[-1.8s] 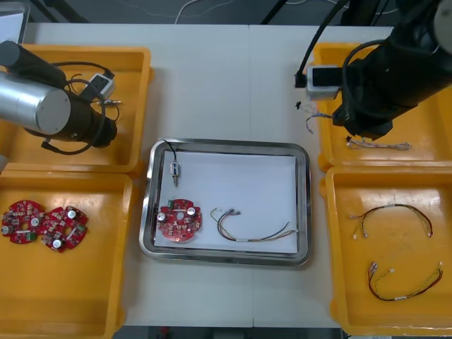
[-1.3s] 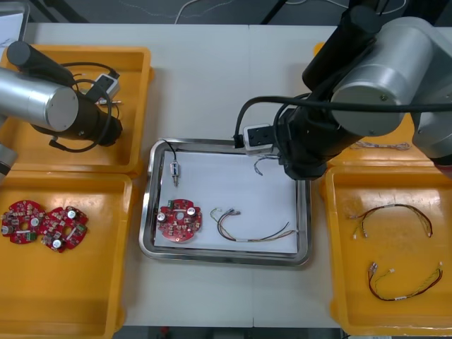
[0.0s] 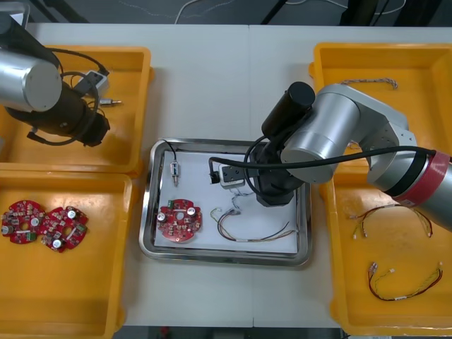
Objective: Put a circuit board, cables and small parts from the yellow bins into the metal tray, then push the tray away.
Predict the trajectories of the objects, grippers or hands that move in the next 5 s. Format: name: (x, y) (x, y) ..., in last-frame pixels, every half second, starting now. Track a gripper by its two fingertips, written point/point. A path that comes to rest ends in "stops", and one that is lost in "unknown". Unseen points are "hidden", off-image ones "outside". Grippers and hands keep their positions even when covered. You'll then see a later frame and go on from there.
small silver solenoid with wire: hidden (78, 140) (67, 126) (93, 118) (135, 135) hidden hidden hidden hidden hidden hidden
robot's left gripper: (100, 135)/(94, 133) (88, 141)/(81, 139) (78, 127)/(72, 124) (103, 112)/(95, 111) (148, 133)/(139, 132) (176, 166)/(167, 166) (181, 171)/(173, 171) (191, 171)/(184, 171) (195, 173)/(188, 173) (197, 176)/(190, 175) (204, 176)/(184, 175)
robot's right gripper: (259, 197)/(255, 176) (273, 183)/(271, 161) (296, 161)/(300, 138) (333, 164)/(346, 145) (365, 162)/(386, 152) (399, 174)/(424, 167) (408, 181)/(436, 181) (411, 191)/(439, 191) stops

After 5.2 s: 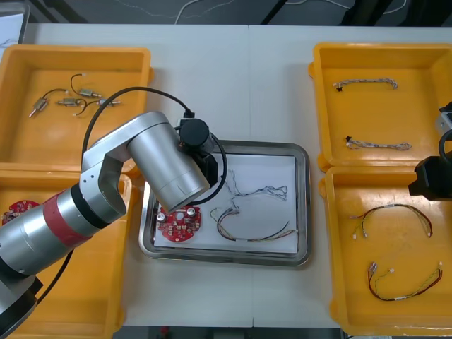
robot's left gripper: (204, 176)/(183, 176) (189, 174)/(166, 170) (166, 151)/(141, 150) (116, 136)/(90, 136) (55, 146)/(28, 145) (20, 150)/outside stops
robot's right gripper: (412, 192)/(439, 193) (408, 190)/(436, 189) (365, 192)/(389, 185) (325, 204)/(337, 183) (292, 215)/(295, 190) (255, 227)/(254, 203) (234, 250)/(231, 226) (227, 267)/(226, 241) (229, 268)/(229, 243) (230, 262)/(230, 255) (230, 256)/(230, 248)

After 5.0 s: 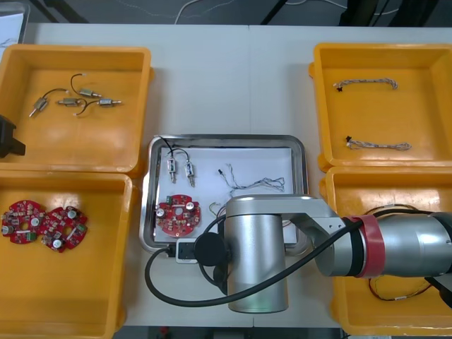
gray twisted cable: (251, 184) (257, 161) (262, 137) hidden hidden hidden (256, 73) (259, 68) stops
small silver solenoid with wire: (189, 167) (197, 144) (204, 120) (207, 102) (205, 88) (203, 75) (200, 65) (204, 57) (206, 54) (206, 54) hidden
small silver solenoid with wire: (171, 163) (179, 139) (188, 115) (191, 98) (190, 85) (187, 72) (185, 63) (189, 54) stops
metal tray: (225, 194) (230, 169) (236, 145) (238, 125) (237, 109) (234, 93) (232, 81) (235, 72) stops
red round circuit board: (178, 215) (185, 189) (193, 162) (195, 143) (195, 128) (194, 113) (191, 102) (194, 91) stops
red, black and yellow cable: (249, 222) (254, 196) (259, 170) (261, 149) (259, 133) (257, 115) (255, 101) (257, 95) stops
robot's right gripper: (230, 256)/(230, 248) (237, 231)/(237, 225) (242, 197)/(243, 191) (243, 175)/(243, 169) (243, 159)/(243, 154) (243, 140)/(243, 135) (239, 125)/(239, 120) (242, 115)/(242, 110) (240, 123)/(242, 106) (244, 132)/(247, 111) (249, 121)/(257, 99)

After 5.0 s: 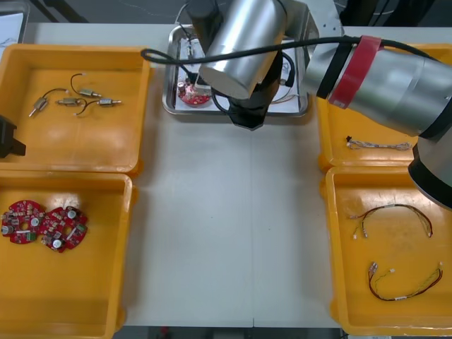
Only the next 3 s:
robot's right gripper: (249, 121)/(257, 99) (267, 130)/(287, 115) (320, 138)/(346, 129) (386, 163)/(415, 162) (430, 179)/outside (430, 180)/outside (421, 180)/(449, 182)

